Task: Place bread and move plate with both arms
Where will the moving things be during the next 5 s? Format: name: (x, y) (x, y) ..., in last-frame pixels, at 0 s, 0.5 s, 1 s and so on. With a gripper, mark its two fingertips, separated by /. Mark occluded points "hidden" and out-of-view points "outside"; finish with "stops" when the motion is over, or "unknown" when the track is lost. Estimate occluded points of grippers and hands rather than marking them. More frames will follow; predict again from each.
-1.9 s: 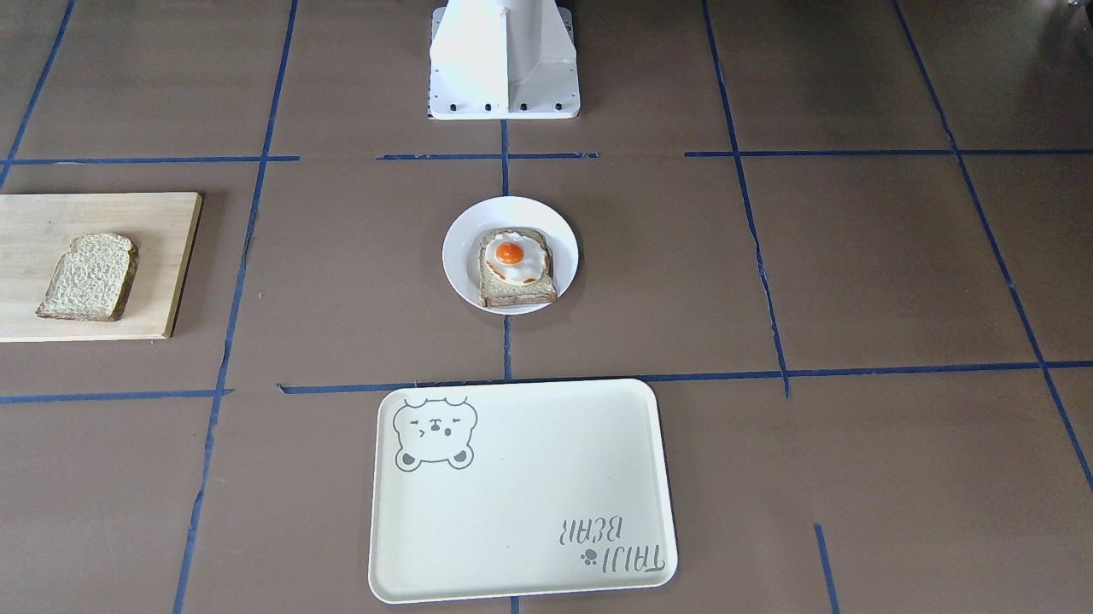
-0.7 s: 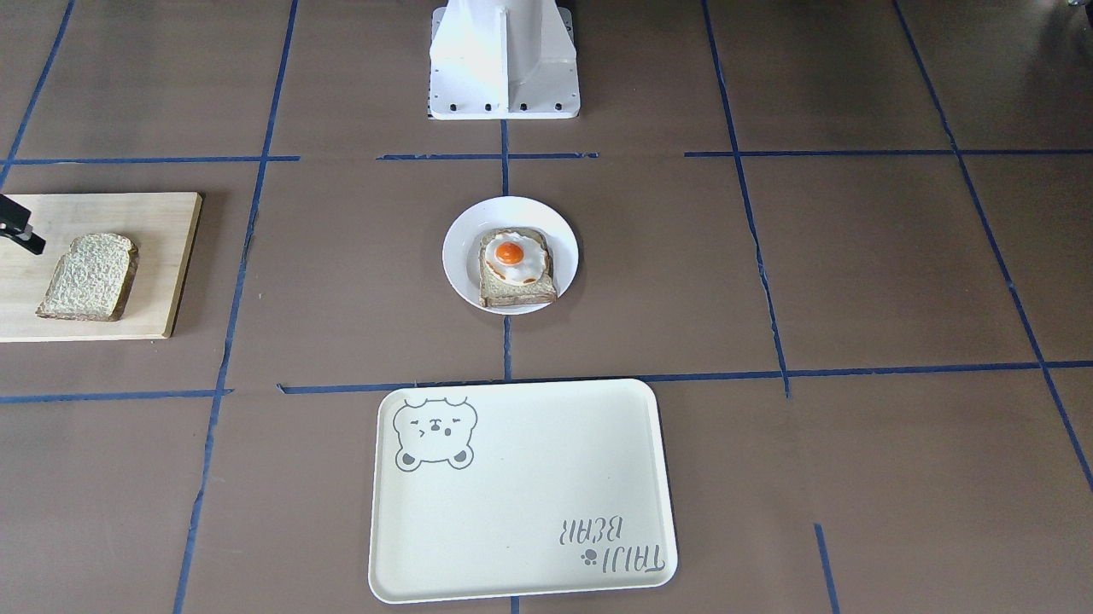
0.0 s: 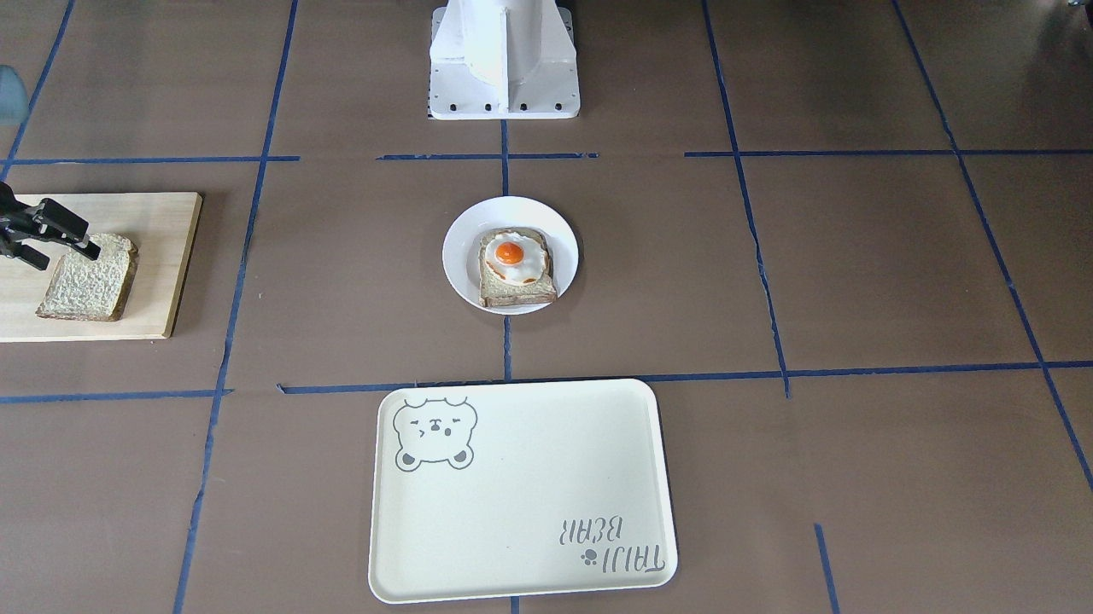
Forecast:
plain bread slice: (89, 278) (89, 278) (95, 276) (106, 274) (121, 270) (170, 261) (233, 254) (357, 263) (458, 263) (521, 262) (522, 260)
robot's right gripper: (93, 256)/(46, 265) (95, 252)/(51, 260) (99, 256)/(60, 262) (87, 260)/(82, 261) (91, 255)/(89, 255) (114, 231)/(112, 232) (186, 237)/(184, 238) (340, 246)/(338, 247) (456, 241)/(454, 242) (493, 245)/(491, 246) (489, 242)/(487, 242)

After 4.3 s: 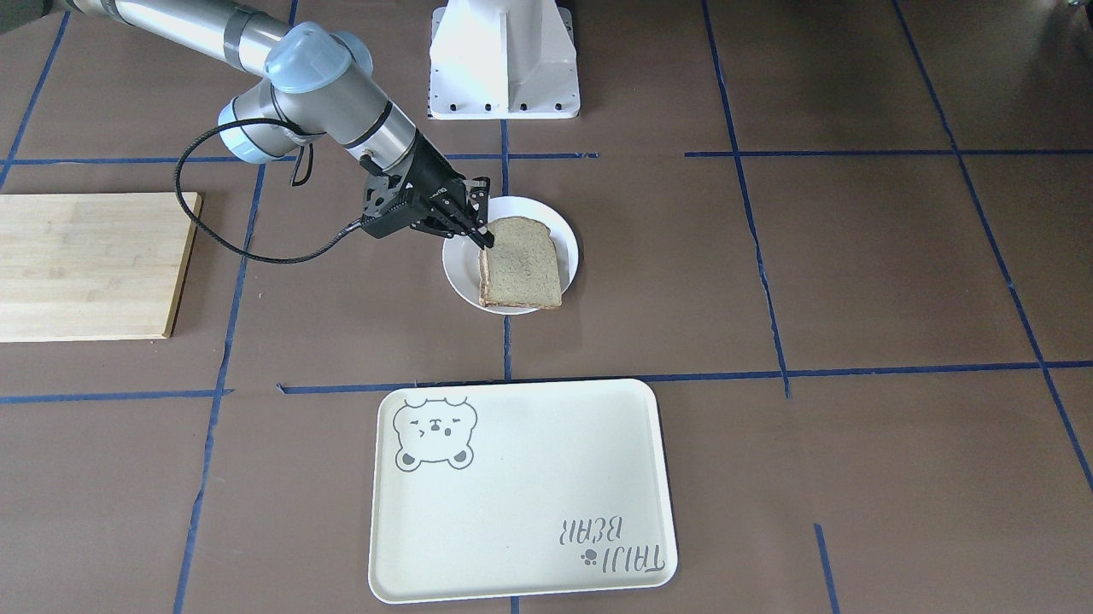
robot's left gripper: outside outside outside outside outside outside (1054, 226)/(989, 201) (866, 210)/(818, 189) (707, 218)/(668, 203) (613, 227)/(584, 208) (586, 242)/(557, 227)
robot's right gripper: (489, 246)/(487, 247) (492, 243)/(491, 243) (485, 244)/(475, 248) (432, 254)/(374, 264) (272, 291)/(198, 306) (20, 270)/outside outside outside stops

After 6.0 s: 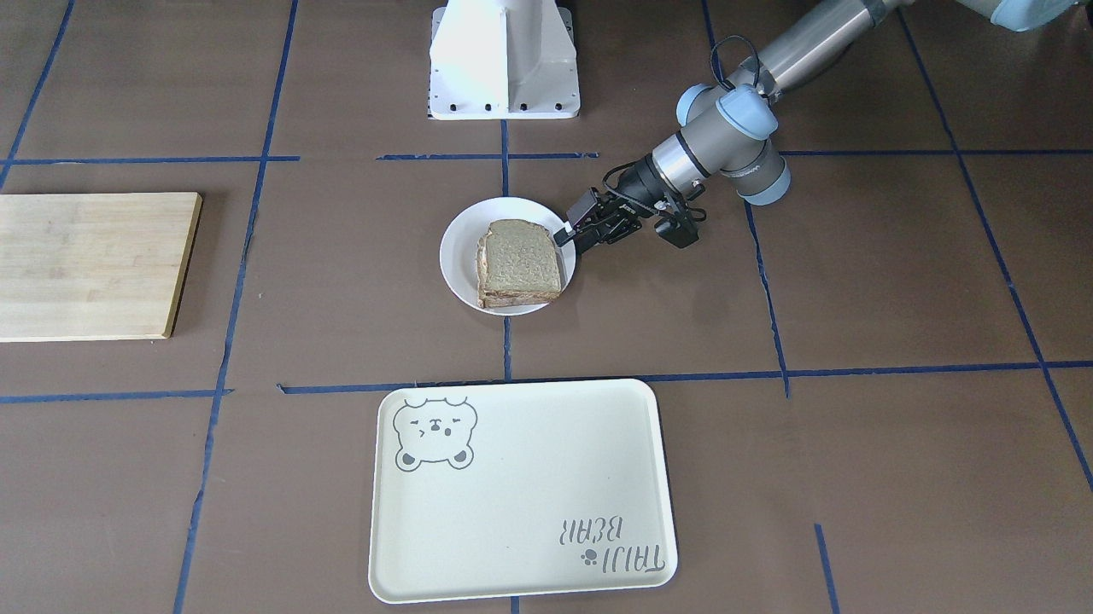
plain bread slice: (519, 258) (522, 257) (515, 255) (514, 272) (528, 355) (535, 434) (525, 491) stops
round white plate: (507, 256) (507, 256) (502, 254) (500, 270) (507, 353) (510, 430) (504, 486) (512, 493) stops
bread slice with fried egg: (514, 268) (513, 269) (509, 268) (508, 286) (518, 370) (524, 449) (517, 504) (523, 510) stops
robot's left gripper: (571, 250)/(554, 243) (553, 249)/(548, 247) (544, 243)/(541, 242) (540, 238)/(539, 237) (550, 288)/(549, 287) (543, 397)/(542, 398) (536, 440)/(535, 441) (572, 435)/(560, 446) (665, 382)/(642, 394) (775, 336)/(729, 338) (941, 270)/(870, 261)

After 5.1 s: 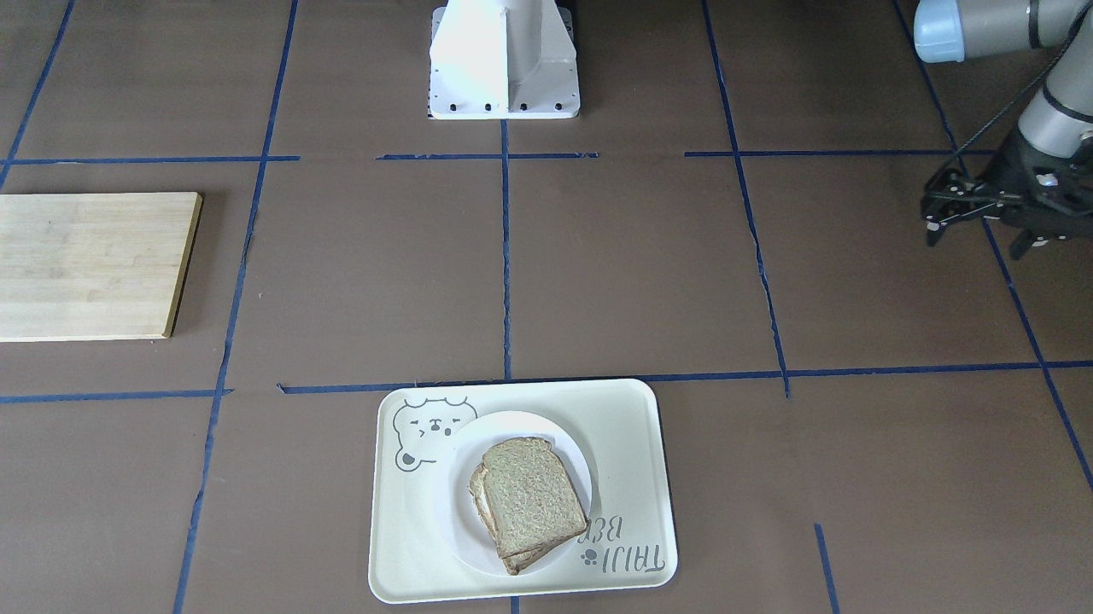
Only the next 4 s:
robot's left gripper: (999, 256)/(923, 244) outside/(1075, 186) outside outside stops

